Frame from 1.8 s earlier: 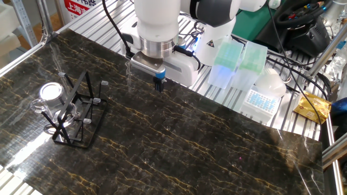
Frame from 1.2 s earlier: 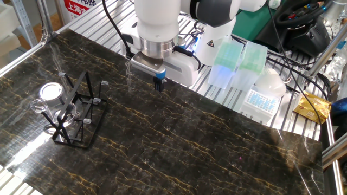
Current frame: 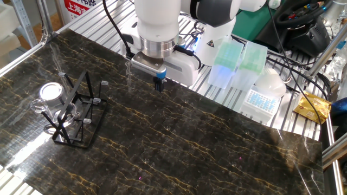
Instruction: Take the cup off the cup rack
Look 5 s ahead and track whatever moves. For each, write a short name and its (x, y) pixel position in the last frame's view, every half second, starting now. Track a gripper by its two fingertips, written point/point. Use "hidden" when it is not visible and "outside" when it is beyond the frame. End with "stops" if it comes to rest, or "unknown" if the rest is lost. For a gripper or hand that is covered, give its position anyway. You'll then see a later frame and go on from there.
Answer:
gripper: (159, 90)/(159, 90) (159, 90)/(159, 90) (159, 90)/(159, 90) (159, 91)/(159, 91) (160, 92)/(160, 92) (160, 92)/(160, 92) (159, 92)/(159, 92) (156, 95)/(156, 95) (151, 95)/(151, 95) (139, 94)/(139, 94) (139, 97)/(139, 97)

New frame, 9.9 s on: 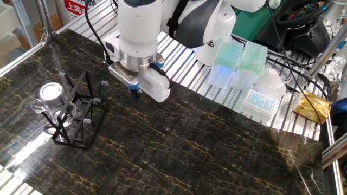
gripper: (136, 99)/(136, 99) (136, 99)/(136, 99) (129, 103)/(129, 103) (112, 101)/(112, 101) (104, 99)/(104, 99) (95, 94)/(95, 94) (88, 91)/(88, 91) (87, 90)/(87, 90) (86, 89)/(86, 89) (85, 89)/(85, 89) (83, 91)/(83, 91)

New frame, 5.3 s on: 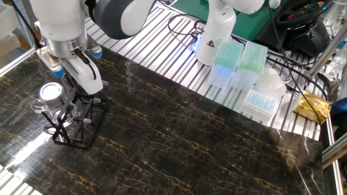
gripper: (81, 91)/(81, 91) (67, 91)/(67, 91) (44, 87)/(44, 87) (46, 87)/(46, 87) (49, 91)/(49, 91) (49, 92)/(49, 92) (50, 92)/(50, 92) (45, 90)/(45, 90) stops

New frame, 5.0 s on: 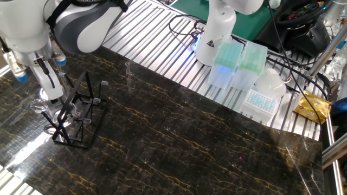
gripper: (47, 91)/(47, 91) (42, 82)/(55, 101) (44, 83)/(55, 102) (47, 84)/(57, 103) (47, 87)/(57, 106) (46, 86)/(57, 106) (44, 83)/(55, 103) (45, 85)/(56, 104) (46, 87)/(57, 106) (51, 88)/(61, 106) (50, 88)/(61, 107)

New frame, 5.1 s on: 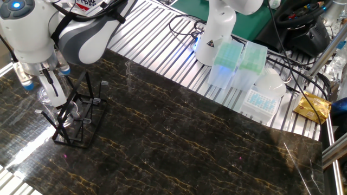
clear glass cup: (57, 105) (57, 105) (56, 105) (56, 105) (56, 105) (55, 104) (55, 104) (52, 100) (49, 94) (48, 89) (48, 85)
gripper: (49, 88)/(60, 107) (48, 88)/(59, 107) (46, 88)/(57, 107) (45, 89)/(57, 108) (45, 89)/(57, 107) (45, 89)/(57, 107) (45, 90)/(56, 106) (42, 85)/(53, 101) (38, 79)/(50, 95) (38, 72)/(49, 88) (36, 61)/(47, 79)

